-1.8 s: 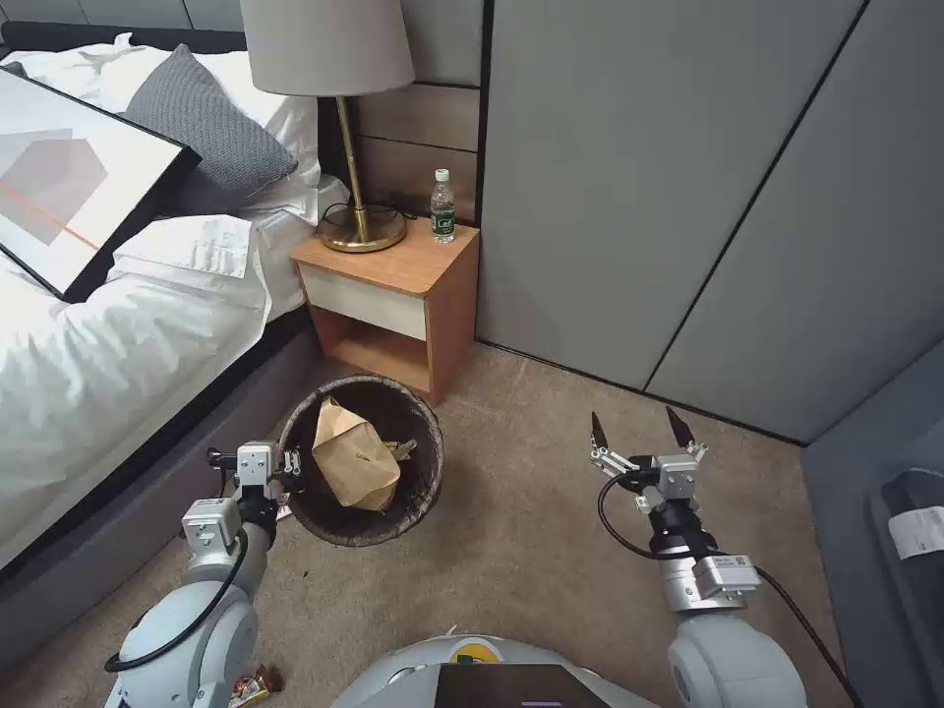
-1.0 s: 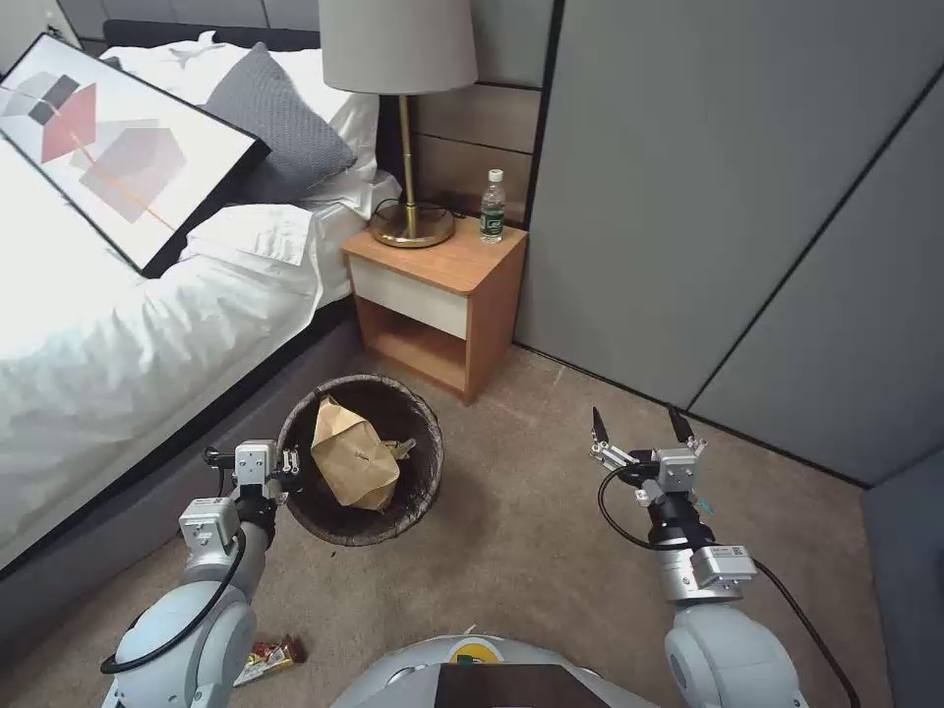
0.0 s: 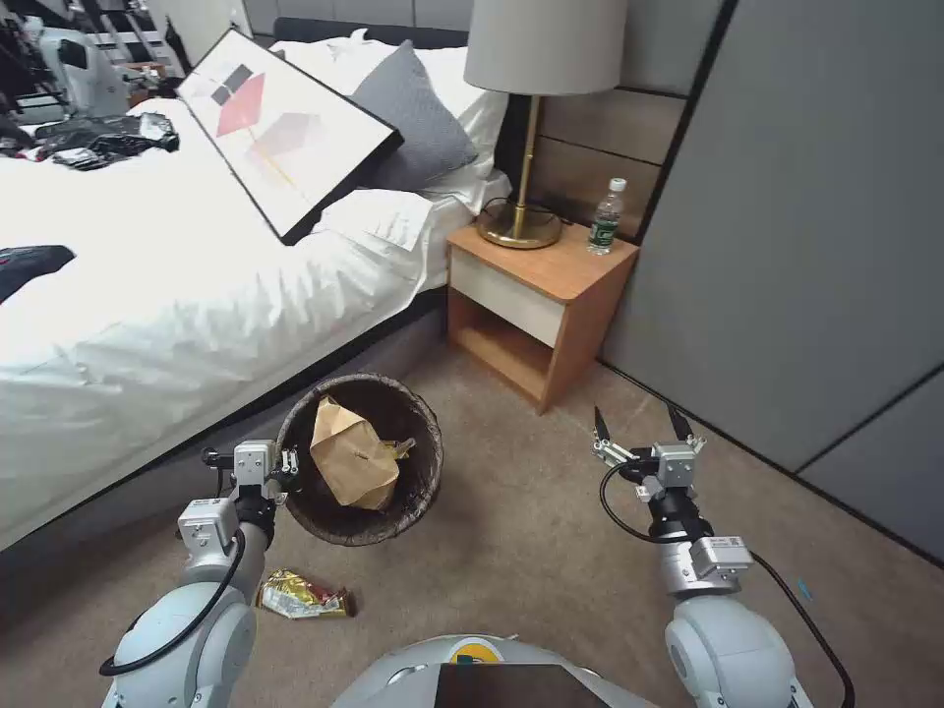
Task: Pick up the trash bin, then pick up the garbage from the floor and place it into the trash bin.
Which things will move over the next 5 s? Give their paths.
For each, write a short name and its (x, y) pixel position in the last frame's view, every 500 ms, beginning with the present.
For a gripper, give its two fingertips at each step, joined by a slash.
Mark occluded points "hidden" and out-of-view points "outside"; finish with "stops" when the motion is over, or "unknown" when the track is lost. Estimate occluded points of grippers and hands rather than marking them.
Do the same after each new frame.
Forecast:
flattened red paper cup: hidden (439, 445) (471, 443) (503, 447) (538, 456) (574, 464) (612, 483) (629, 492) stops
gold foil snack wrapper: (304, 596) (336, 573) (363, 558) (389, 548) (419, 541) (448, 533) (477, 533) (490, 535) stops
robot's right gripper: (666, 407)/(598, 410) (669, 409)/(601, 411) (669, 410)/(601, 412) (668, 410)/(601, 412) (670, 411)/(602, 413) (673, 413)/(606, 413) (678, 416)/(611, 416) (684, 422)/(618, 421) (687, 440)/(627, 442) (668, 449)/(617, 451) (659, 460)/(613, 463)

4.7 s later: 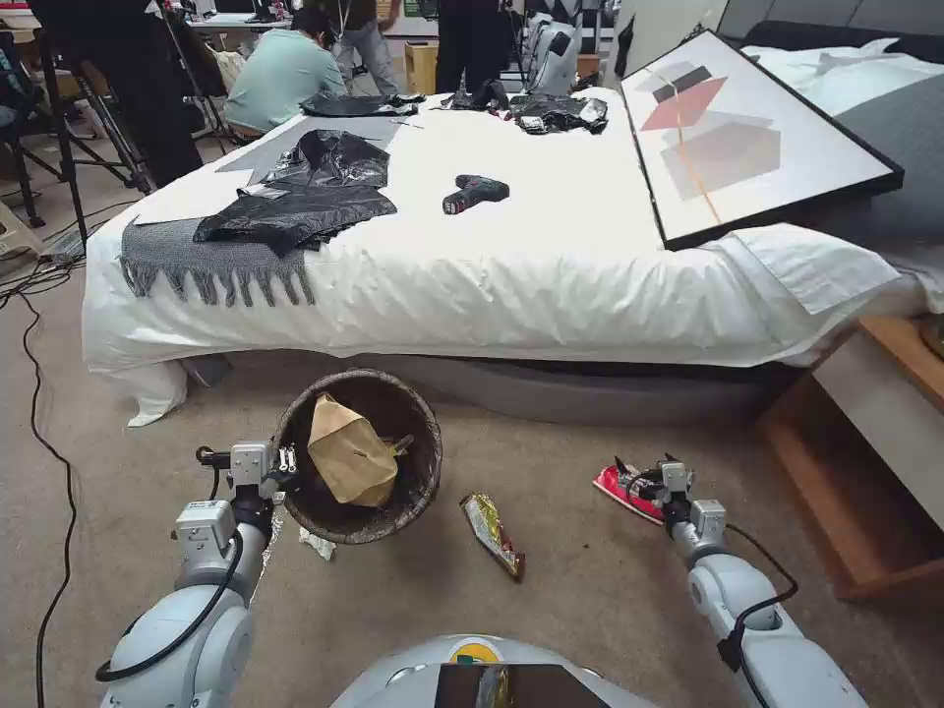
flattened red paper cup: (633, 493) (633, 493) (632, 492) (630, 491) (628, 490) (626, 484) (622, 460) (590, 417) (524, 389) (431, 410) (377, 430)
robot's right gripper: (667, 456)/(618, 459) (656, 463)/(611, 467) (652, 477)/(611, 480) (660, 482)/(618, 485) (649, 480)/(625, 481) (640, 479)/(640, 479) (632, 446)/(632, 446) (606, 400)/(606, 400) (525, 373)/(525, 374) (435, 389)/(434, 389) (383, 419)/(383, 419)

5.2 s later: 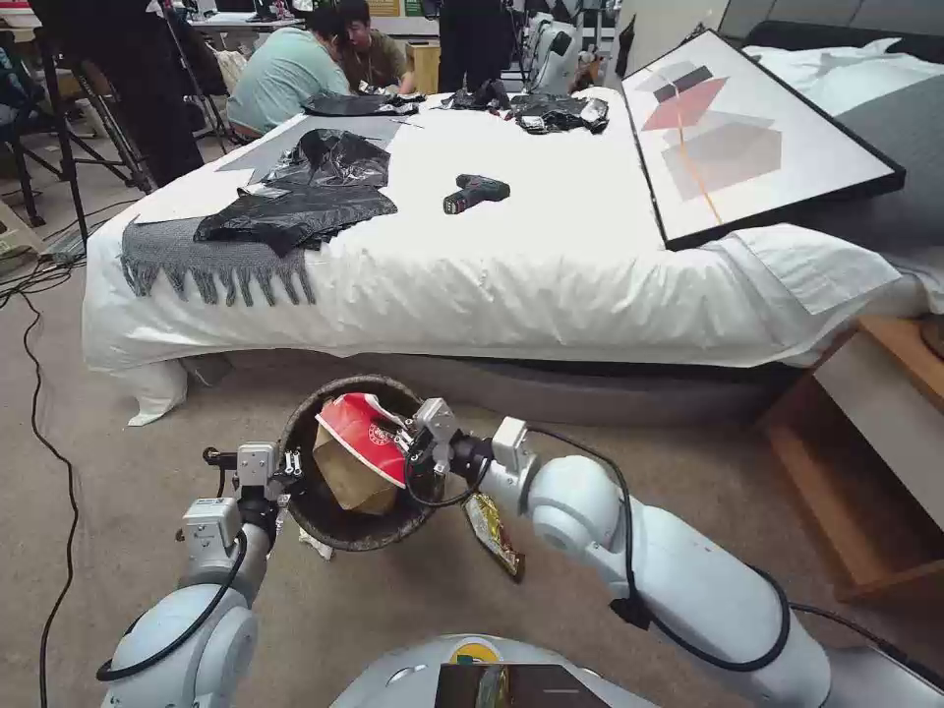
flattened red paper cup: (366, 437) (362, 446) (370, 464) (381, 475) (388, 479) stops
robot's right gripper: (375, 423)/(375, 423) (367, 434)/(367, 435) (374, 424)/(355, 443) (385, 402)/(339, 447) (392, 374)/(338, 427) (461, 356)/(411, 400) (516, 362)/(465, 395) (556, 408)/(510, 436) (544, 446)/(503, 473) (534, 467)/(495, 493) (531, 493)/(493, 518)

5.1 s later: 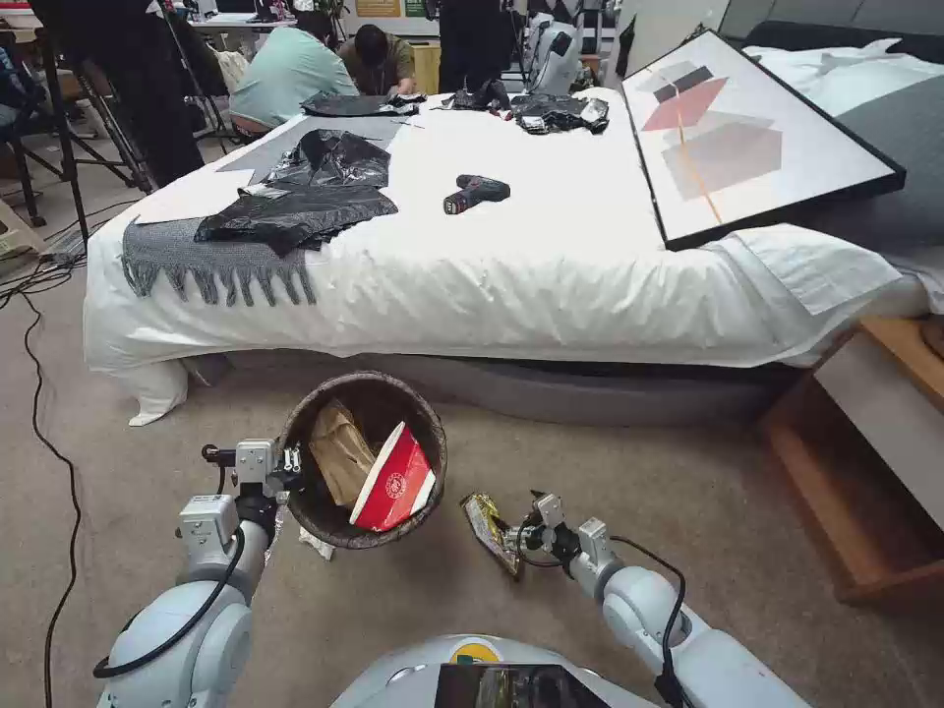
gold foil snack wrapper: (493, 535) (493, 535) (493, 535) (493, 535) (493, 535) (493, 532) (492, 524) (495, 507) (494, 480) (490, 439) (479, 398)
robot's right gripper: (530, 497)/(492, 522) (524, 511)/(487, 536) (519, 513)/(483, 538) (517, 515)/(482, 540) (510, 519)/(477, 546) (498, 527)/(483, 539) (492, 529)/(492, 530) (499, 508)/(498, 508) (504, 484)/(504, 484) (506, 442)/(506, 442) (495, 405)/(494, 405)

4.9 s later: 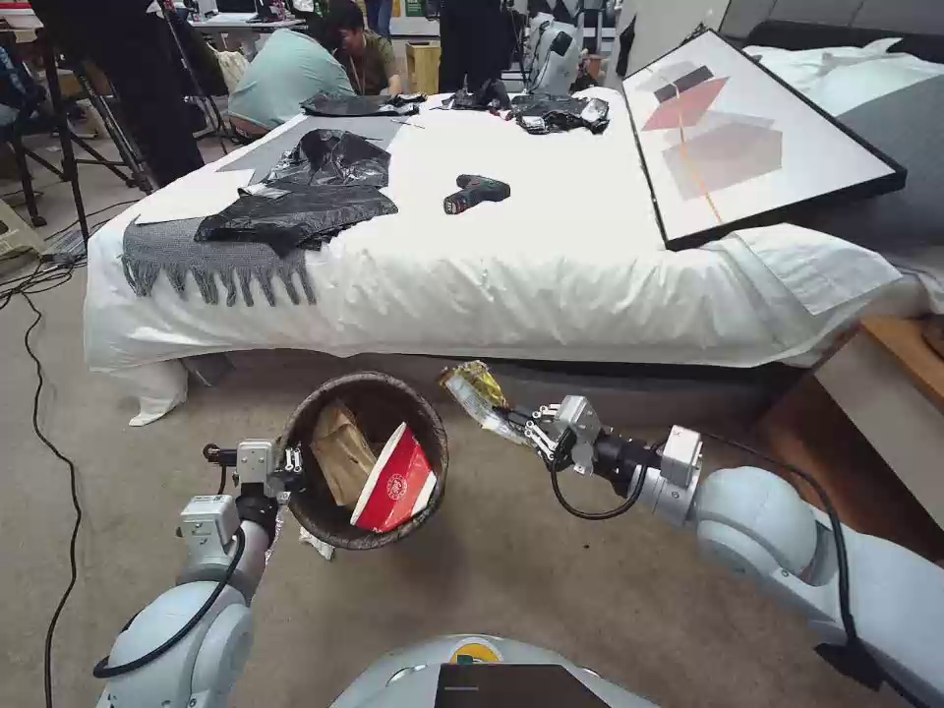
gold foil snack wrapper: (485, 401) (449, 394) (404, 415) (371, 425) (354, 431) (357, 441) (353, 467) (350, 481) stops
robot's right gripper: (499, 408)/(499, 408) (473, 401)/(472, 401) (434, 423)/(434, 423) (387, 435)/(387, 435) (375, 438)/(375, 438) (375, 445)/(375, 445) (379, 430)/(361, 459) (392, 399)/(351, 464) (410, 363)/(362, 429) (479, 345)/(427, 394) (549, 340)/(491, 375)

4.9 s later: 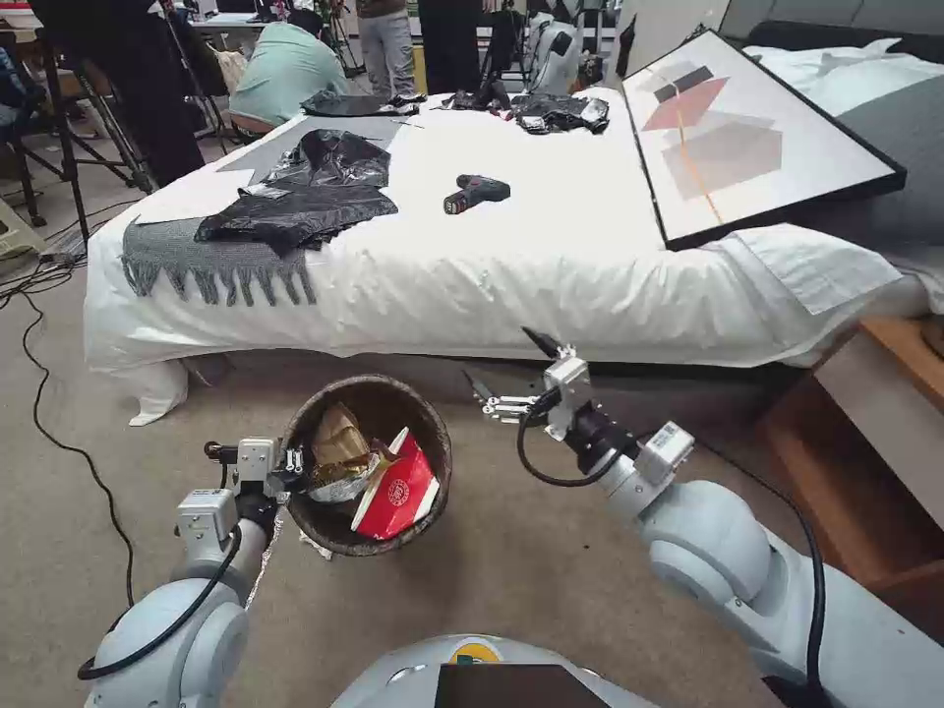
robot's right gripper: (535, 335)/(478, 372) (623, 359)/(559, 384) (671, 401)/(599, 412) (672, 410)/(598, 415) (675, 406)/(601, 411) (674, 404)/(600, 409) (671, 403)/(599, 409) (671, 402)/(599, 408) (671, 401)/(600, 406) (669, 400)/(598, 406) (640, 415)/(578, 428)

